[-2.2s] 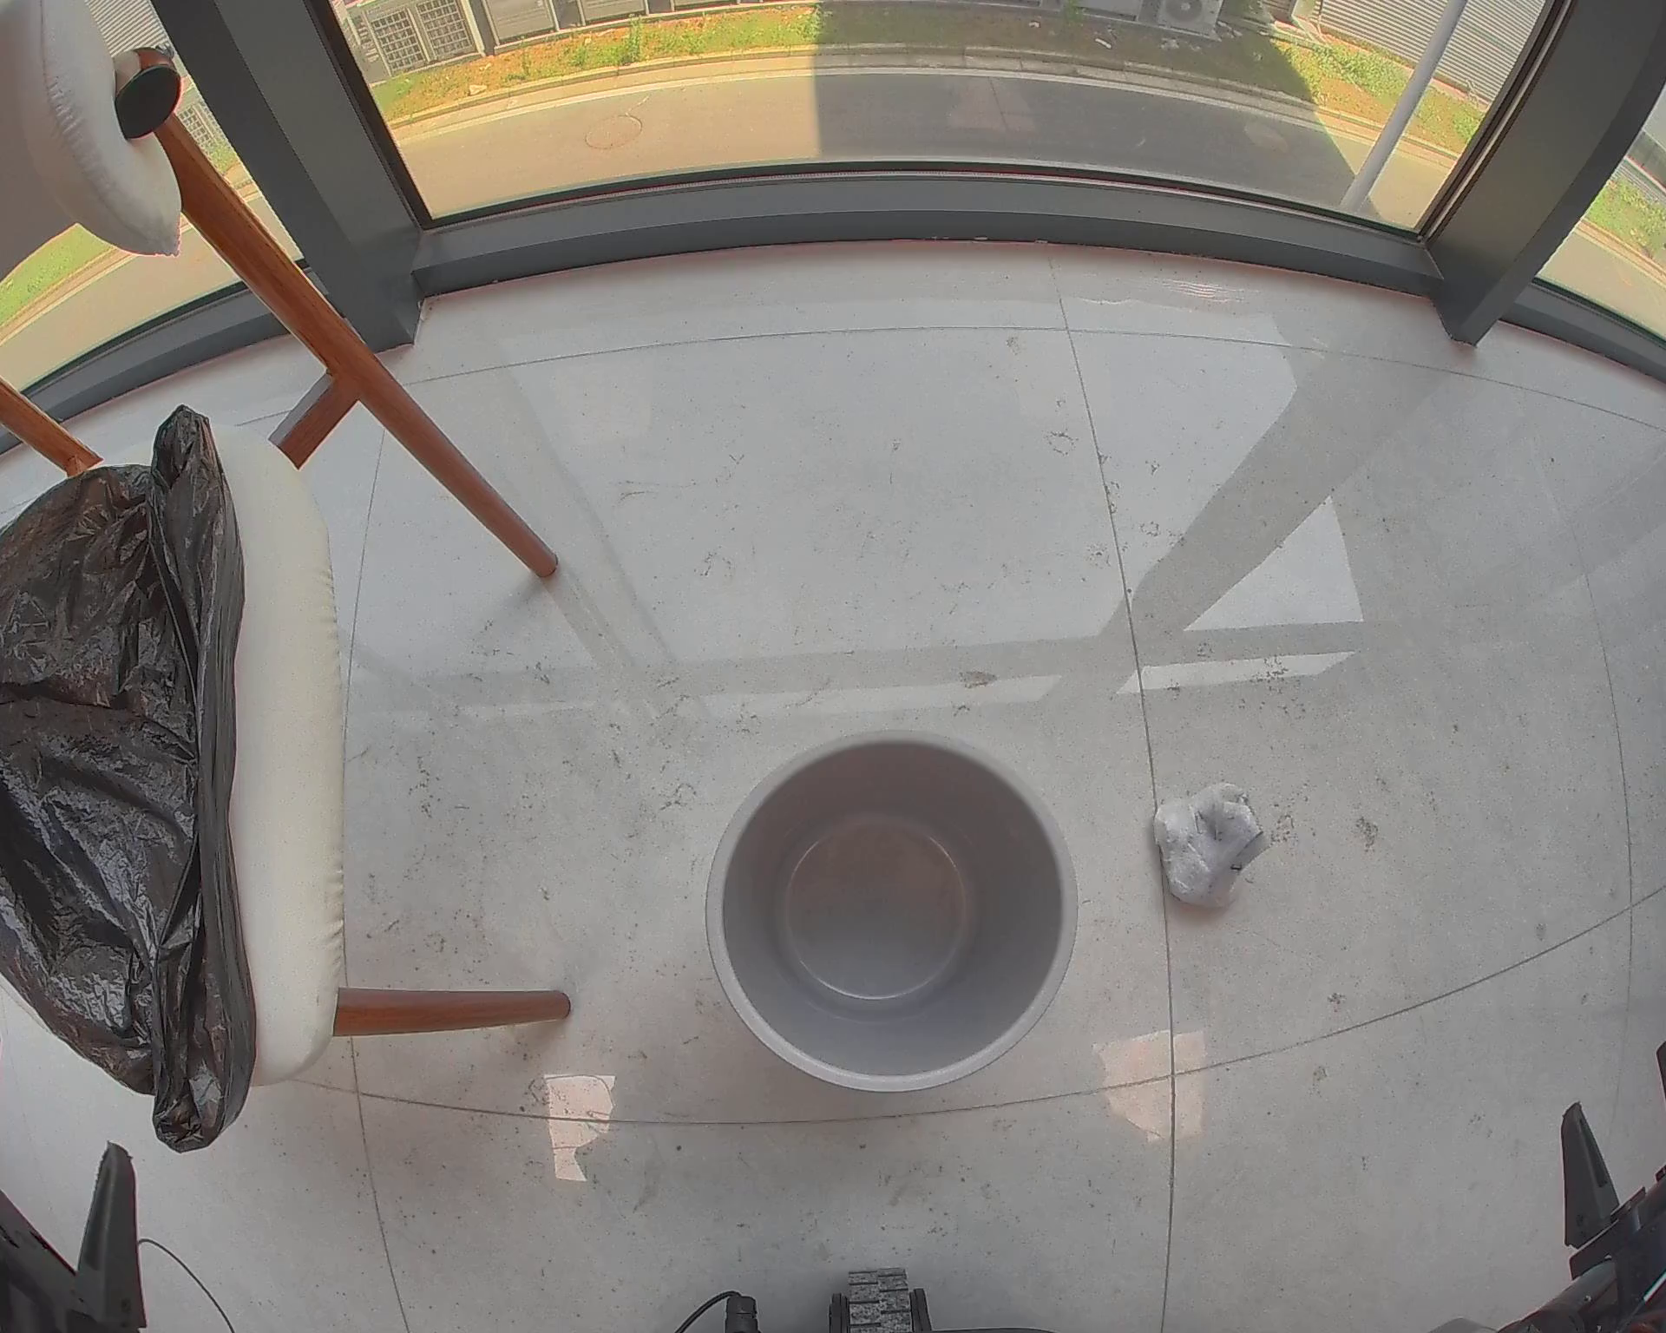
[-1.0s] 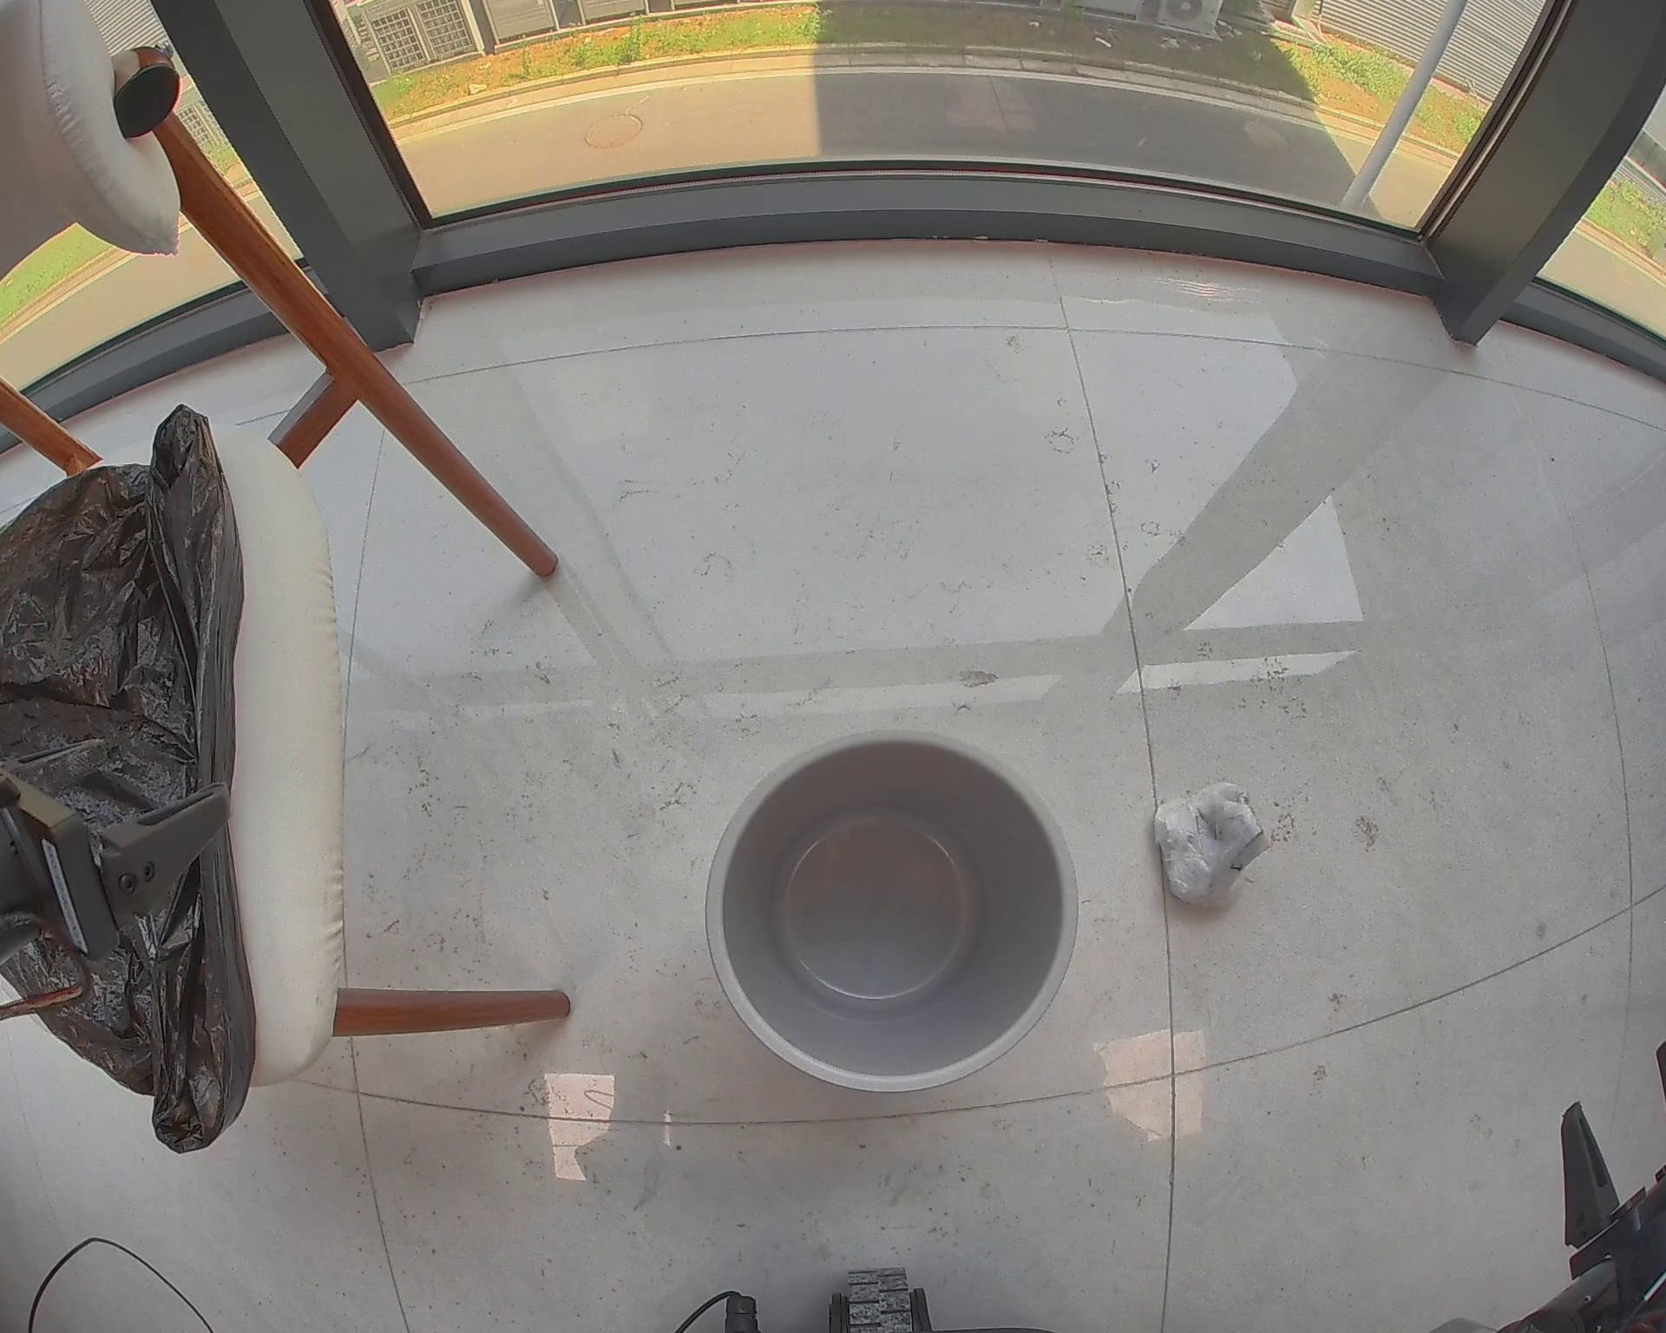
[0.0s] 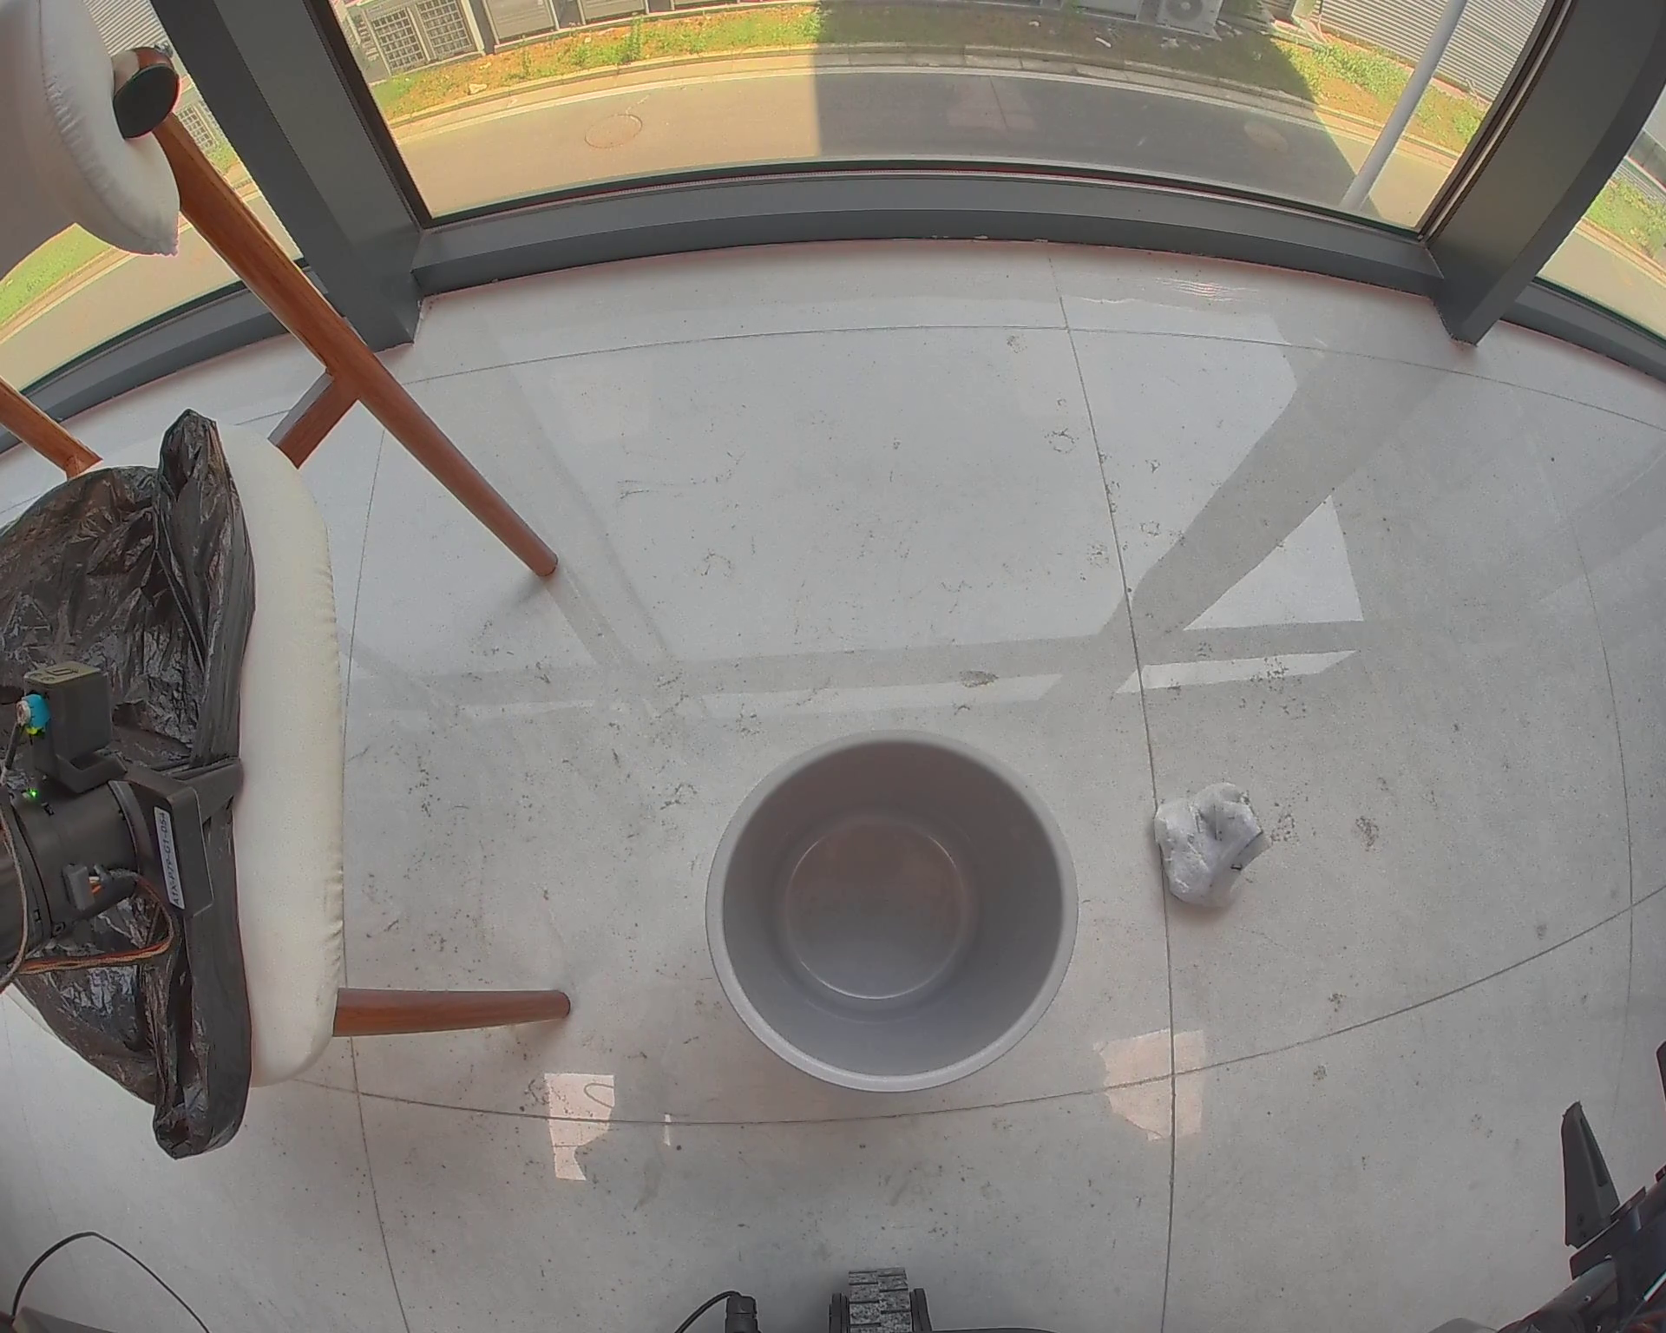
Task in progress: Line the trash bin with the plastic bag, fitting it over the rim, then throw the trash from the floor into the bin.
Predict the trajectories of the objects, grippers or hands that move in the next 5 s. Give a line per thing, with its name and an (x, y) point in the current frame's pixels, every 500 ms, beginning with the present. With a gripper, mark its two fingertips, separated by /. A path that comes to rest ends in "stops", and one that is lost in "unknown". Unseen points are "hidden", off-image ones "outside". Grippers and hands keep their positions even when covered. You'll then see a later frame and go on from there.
black plastic bag: (125, 773) (212, 791) (299, 809) (411, 835) (560, 872) (583, 930) (527, 953) (538, 950) (556, 929) (558, 916) (566, 916)
gray round trash bin: (890, 911) (865, 911) (840, 911) (767, 912) (622, 914) (600, 921) stops
crumpled white trash: (1208, 846) (1192, 846) (1176, 846) (1127, 850) (1028, 859) (1007, 872) stops
robot's left gripper: (228, 771)/(234, 773) (300, 709)/(304, 707) (409, 685)/(412, 681) (595, 824)/(600, 822) (697, 899)/(704, 898) (643, 947)/(647, 945) (530, 839)/(533, 837) (555, 873)/(560, 877) (566, 927)/(571, 934) (534, 997)/(538, 1006) (538, 1016)/(543, 1026)
robot's right gripper: (1572, 1113)/(1660, 1056) (1572, 1113)/(1660, 1056) (1572, 1112)/(1660, 1056) (1572, 1112)/(1660, 1056) (1573, 1112)/(1659, 1056) (1573, 1112)/(1659, 1056) (1573, 1112)/(1660, 1056) (1573, 1112)/(1659, 1056) (1571, 1114)/(1659, 1056) (1600, 1090)/outside (1610, 913)/(1635, 896)

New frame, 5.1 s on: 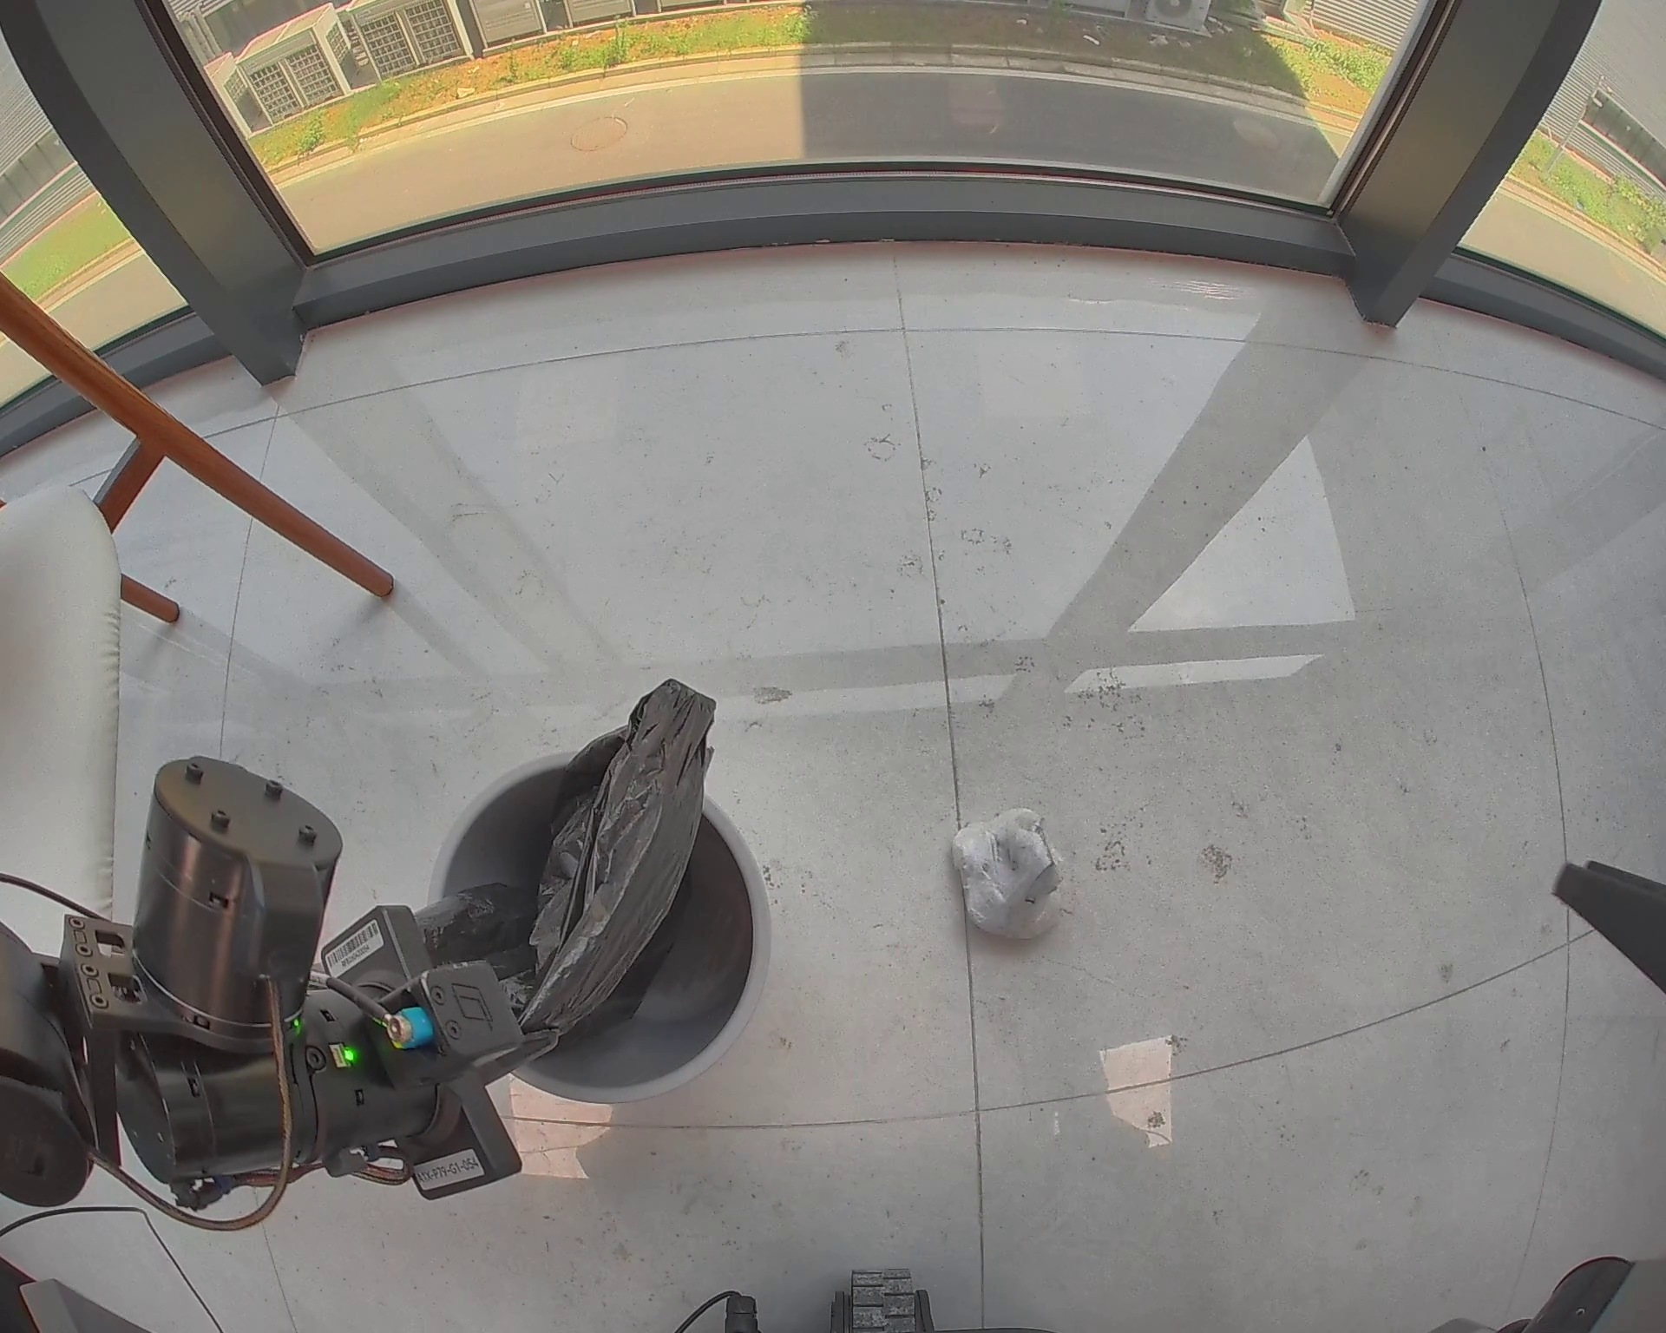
black plastic bag: (567, 916) (601, 926) (632, 937) (658, 937) (676, 937) (692, 938) (705, 942) (714, 942) (737, 947) (846, 952) (872, 965)
gray round trash bin: (599, 924) (599, 924) (622, 924) (675, 929) (722, 939) (760, 948) stops
crumpled white trash: (1007, 875) (1007, 875) (1024, 873) (1063, 871) (1097, 875) (1125, 877) hidden hidden (1125, 877) stops
robot's left gripper: (538, 1021)/(542, 1030) (543, 1060)/(547, 1070) (579, 1083)/(582, 1093) (616, 1055)/(620, 1065) (665, 1055)/(669, 1065) (712, 1067)/(716, 1076) (695, 1055)/(699, 1064) (711, 1048)/(716, 1057) (724, 1052)/(734, 1074) (725, 962)/(835, 1121) (838, 981)/(968, 1111)
robot's right gripper: (1566, 887)/(1591, 880) (1115, 861)/(1226, 883) (938, 931)/(1075, 942) (903, 887)/(1045, 922) (867, 869)/(1016, 914) (814, 865)/(966, 906) (871, 940)/(1018, 967) (889, 928)/(976, 943) (929, 922)/(935, 923) (1009, 897)/(1015, 896) (1017, 896)/(1023, 895)

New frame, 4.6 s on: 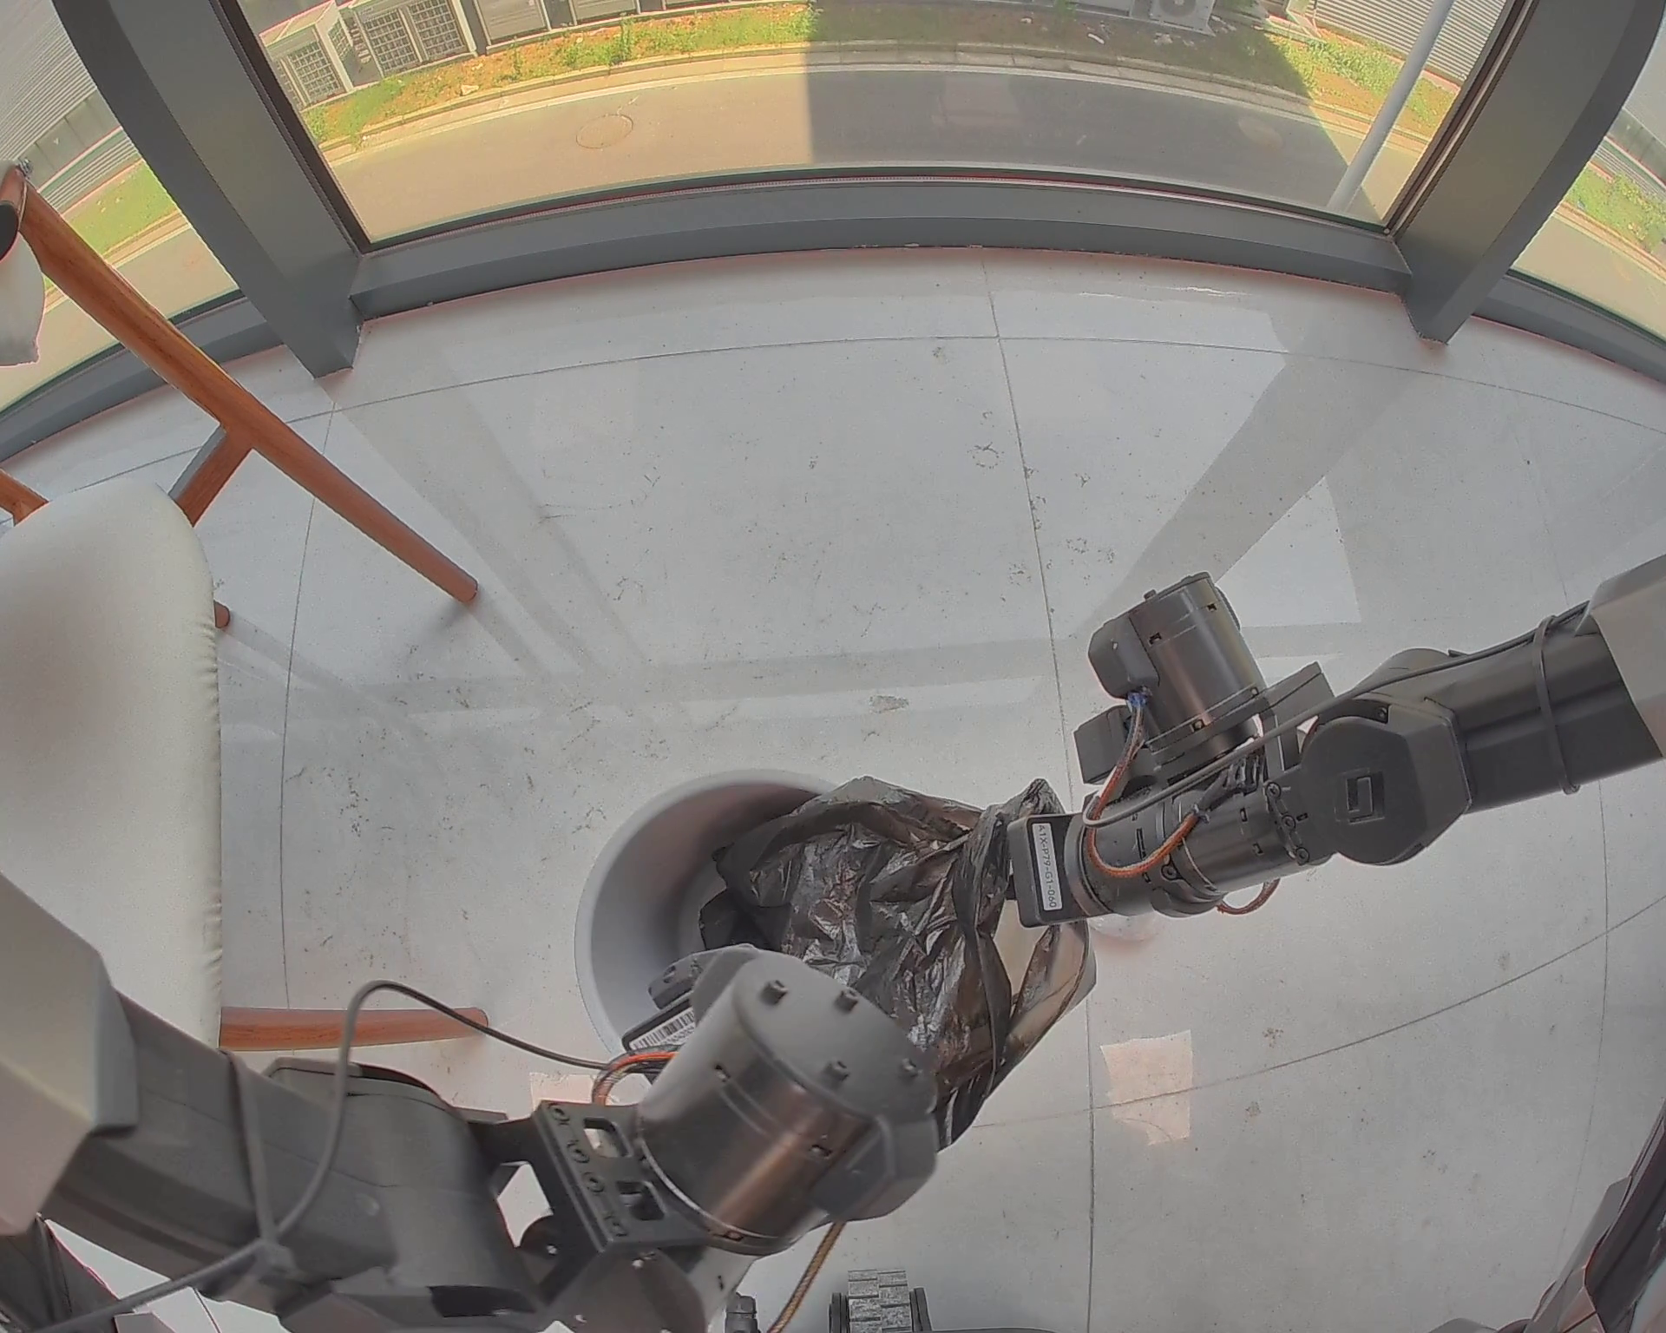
black plastic bag: (872, 953) (872, 969) (880, 969) (880, 963) (876, 965) (872, 967) (867, 963) (849, 947) (823, 915) (791, 876) (783, 860)
robot's left gripper: (742, 959)/(859, 1112) (862, 968)/(998, 1091) (853, 965)/(1019, 1039) (859, 927)/(1021, 975) (836, 883)/(995, 930) (761, 910)/(908, 964) (743, 879)/(843, 914) (797, 831)/(805, 835) (699, 703)/(708, 707) (633, 657)/(641, 661) (634, 646)/(642, 649)
robot's right gripper: (1012, 896)/(1018, 896) (1018, 895)/(1024, 894) (1020, 887)/(1025, 886) (1012, 853)/(1018, 853) (1015, 861)/(1020, 861) (1016, 859)/(1022, 858) (1019, 855)/(1024, 855) (1025, 831)/(1031, 831) (928, 767)/(933, 767) (866, 692)/(881, 691) (914, 812)/(1042, 799)

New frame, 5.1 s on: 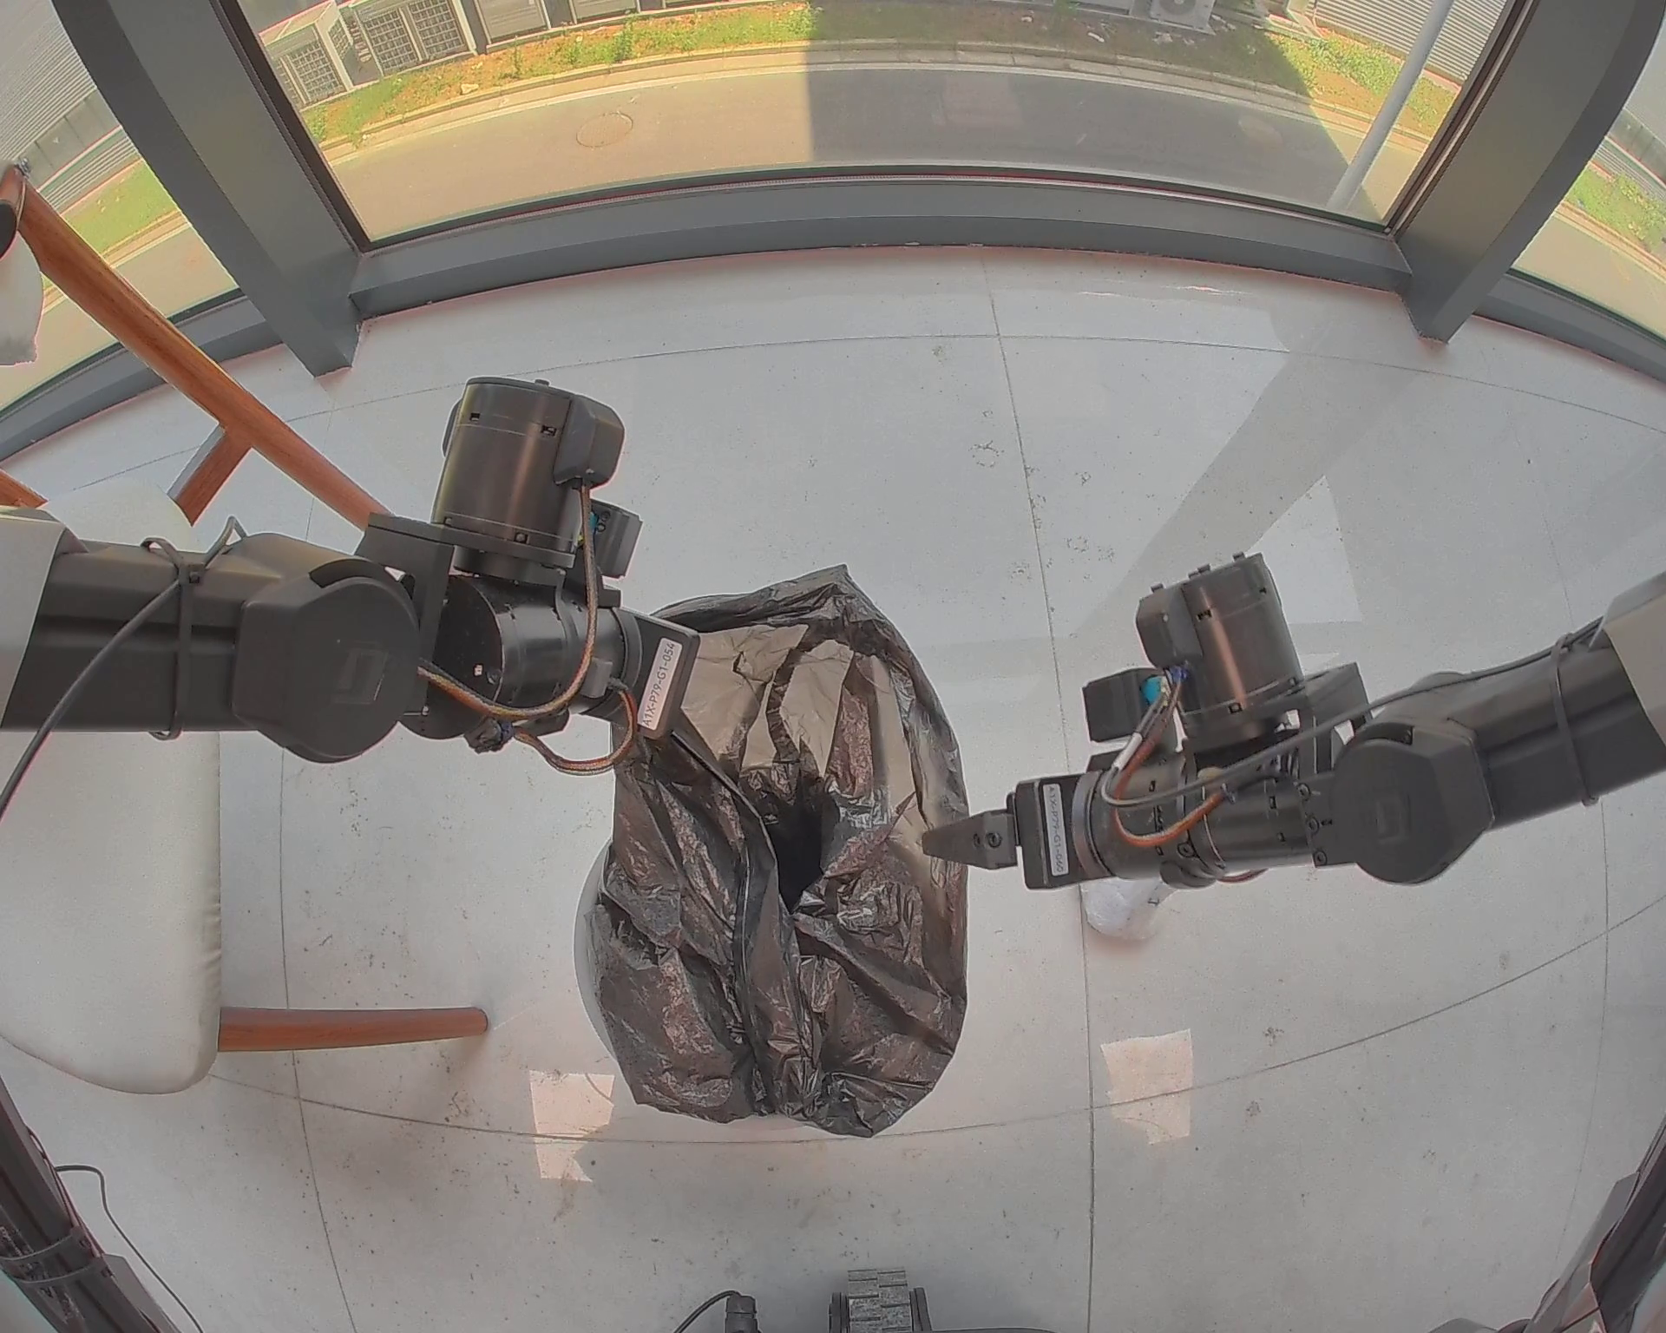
black plastic bag: (784, 859) (781, 859) (789, 833) (807, 814) (807, 820) (807, 820) (807, 820) (810, 810) (815, 802) (816, 800) (799, 820)
robot's left gripper: (631, 647)/(639, 650) (624, 650)/(633, 652) (618, 626)/(626, 628) (537, 603)/(684, 642) (654, 706)/(849, 743) (687, 895)/(883, 962) (811, 943)/(996, 985) (750, 894)/(914, 920) (744, 866)/(889, 882) (769, 843)/(777, 844) (605, 820)/(614, 821)
robot's right gripper: (930, 848)/(1056, 831) (873, 865)/(983, 851) (891, 817)/(897, 817) (889, 781)/(894, 781) (896, 786)/(901, 786) (903, 780)/(909, 780) (908, 776)/(914, 776) (900, 757)/(905, 757) (899, 754)/(905, 754) (903, 757)/(909, 758) (917, 784)/(923, 784)

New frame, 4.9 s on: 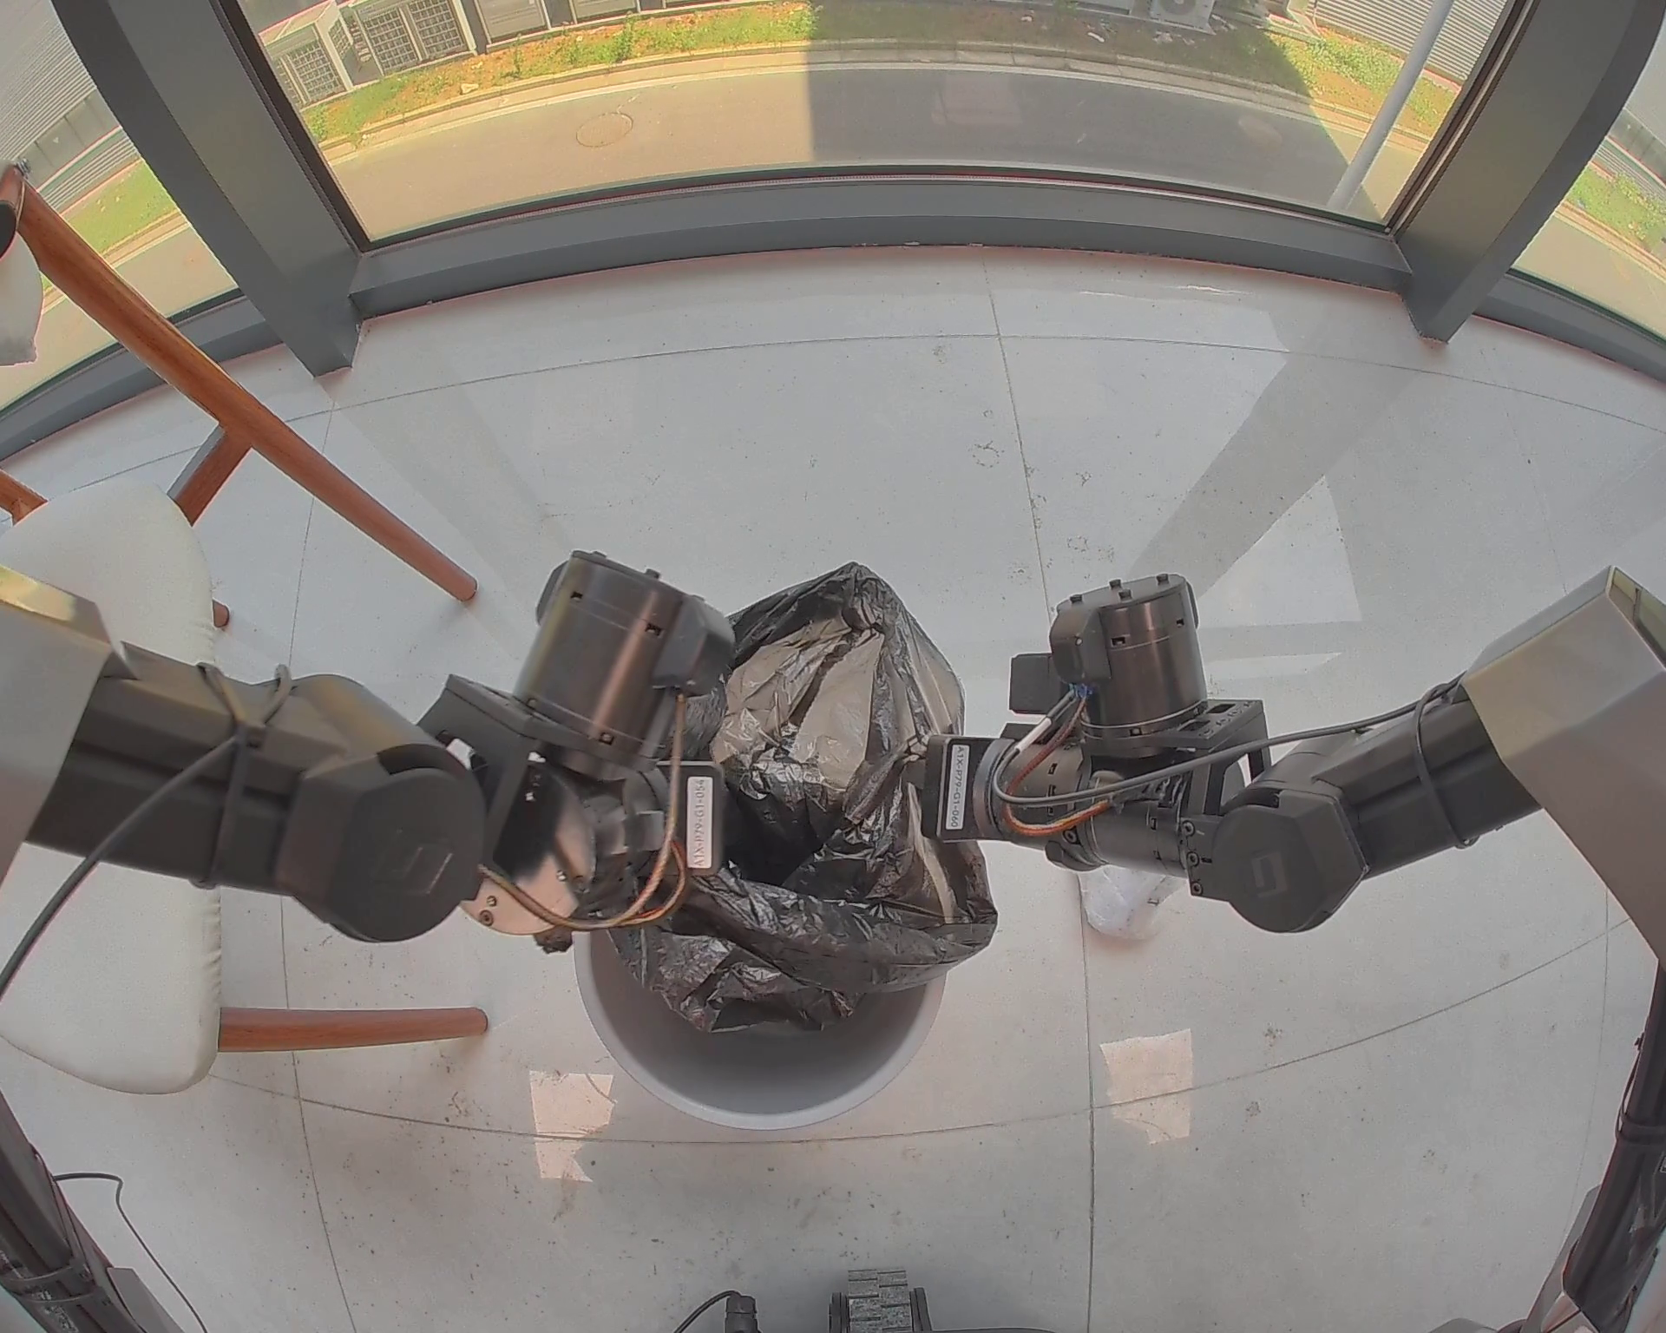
black plastic bag: (802, 812) (786, 849) (789, 893) (799, 867) (791, 888) (784, 909) (776, 930) (770, 928) (766, 927) (755, 921) (738, 910)
gray round trash bin: (760, 948) (760, 948) (760, 948) (760, 948) (760, 948) (760, 948) (760, 948) (760, 948) (760, 948) (751, 939) (735, 925)
robot's left gripper: (634, 802)/(643, 803) (549, 932)/(556, 932) (529, 1001)/(537, 1002) (528, 937)/(535, 936) (463, 890)/(470, 890) (514, 1015)/(522, 1015) (545, 1042)/(552, 1042) (521, 1039)/(580, 1041) (442, 1056)/(590, 1064) (475, 1078)/(612, 1079) (488, 1046)/(628, 1051)
robot's right gripper: (912, 777)/(918, 778) (932, 815)/(938, 815) (981, 867)/(986, 867) (996, 846)/(1002, 846) (984, 826)/(989, 826) (994, 938)/(999, 938) (972, 953)/(1017, 947) (1024, 936)/(1143, 925) (1114, 884)/(1227, 880) (1133, 878)/(1245, 873) (1138, 896)/(1249, 889)

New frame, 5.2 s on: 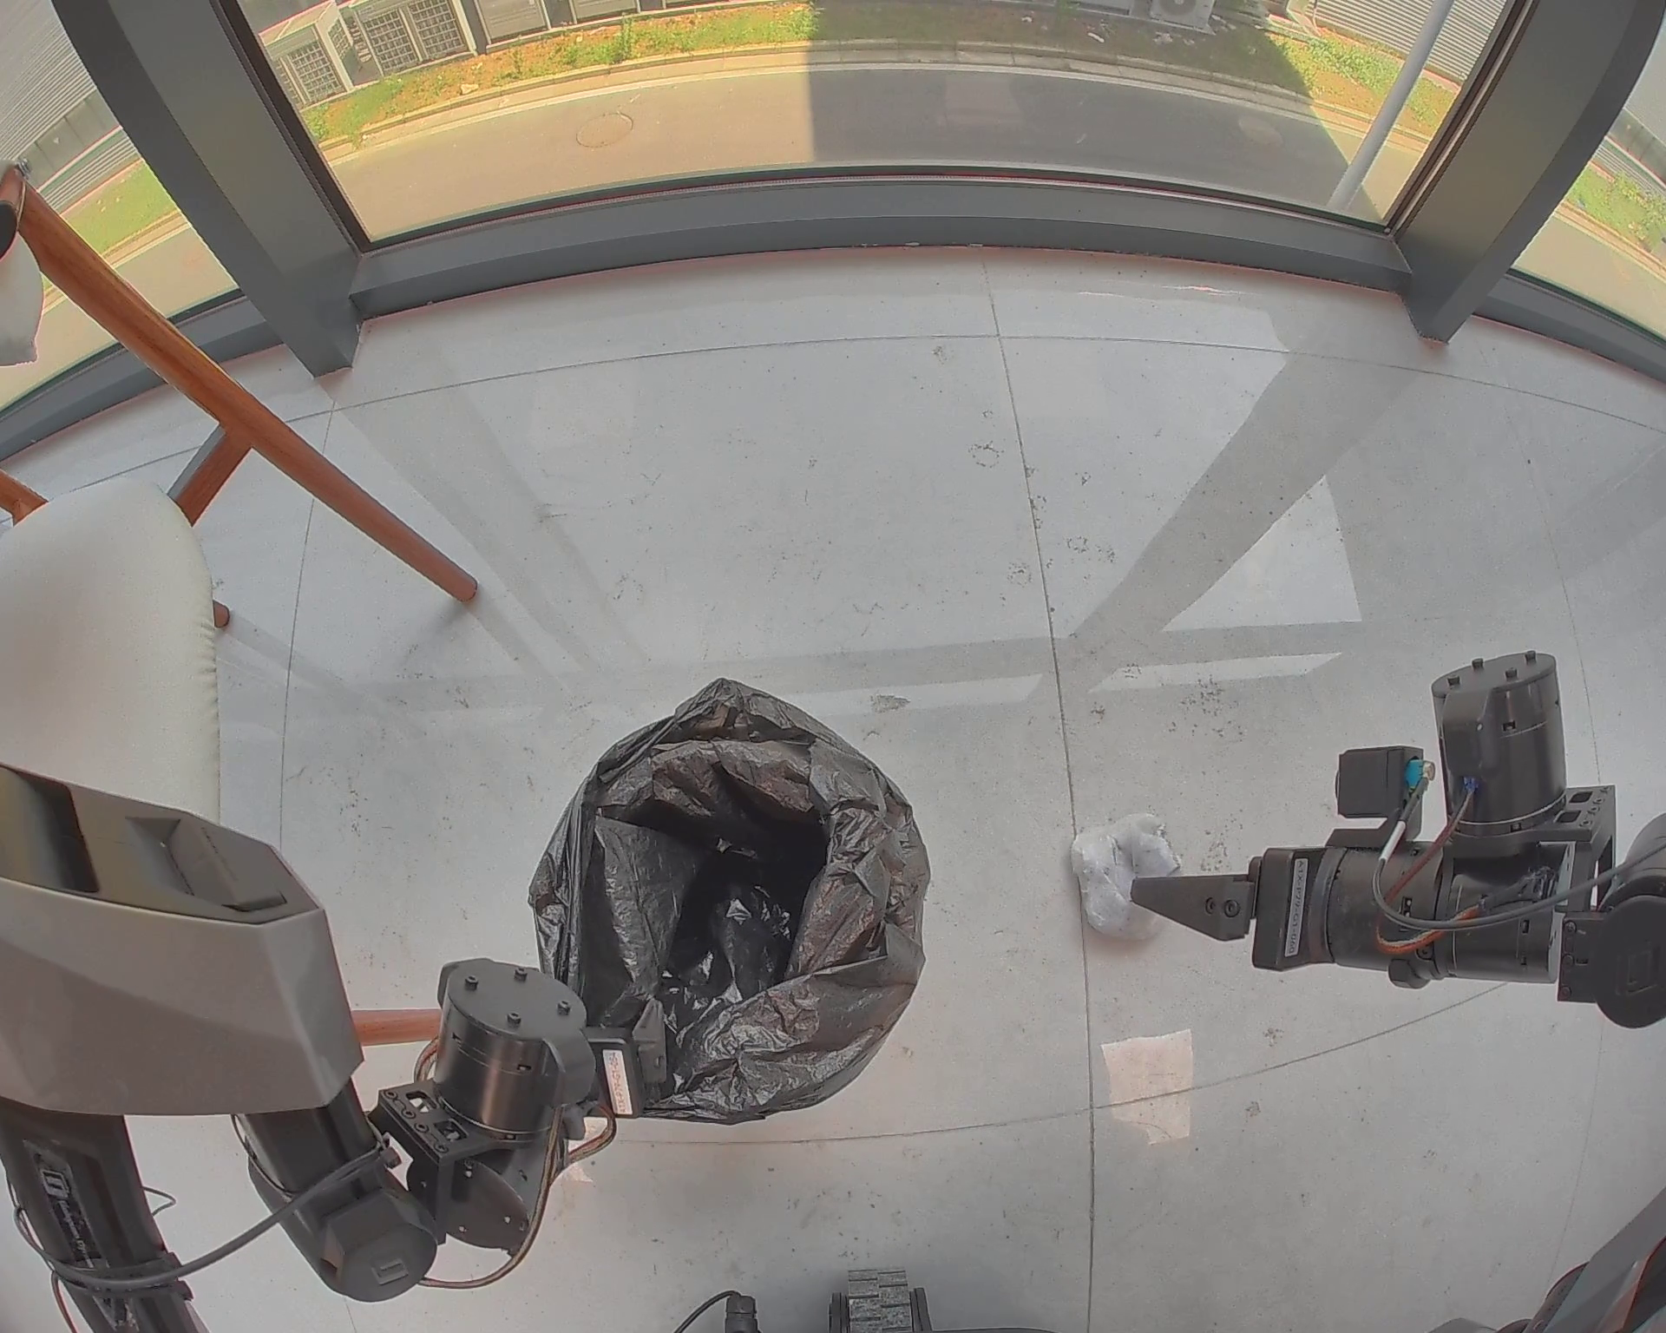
robot's left gripper: (497, 1010)/(639, 1012) (408, 914)/(546, 905) (343, 912)/(474, 900) (374, 929)/(511, 929) (468, 1001)/(615, 1012) (482, 1091)/(628, 1111) (499, 1093)/(648, 1122) (560, 921)/(734, 973) (618, 834)/(808, 904) (571, 670)/(783, 723) (526, 664)/(738, 718)
robot's right gripper: (1140, 898)/(1251, 891) (1142, 900)/(1253, 893) (1139, 898)/(1250, 891) (1140, 901)/(1252, 894) (1142, 909)/(1254, 900) (1148, 926)/(1259, 916) (1156, 921)/(1266, 913) (1172, 876)/(1277, 880) (1149, 868)/(1250, 870) (1122, 834)/(1212, 838) (1135, 864)/(1144, 864)

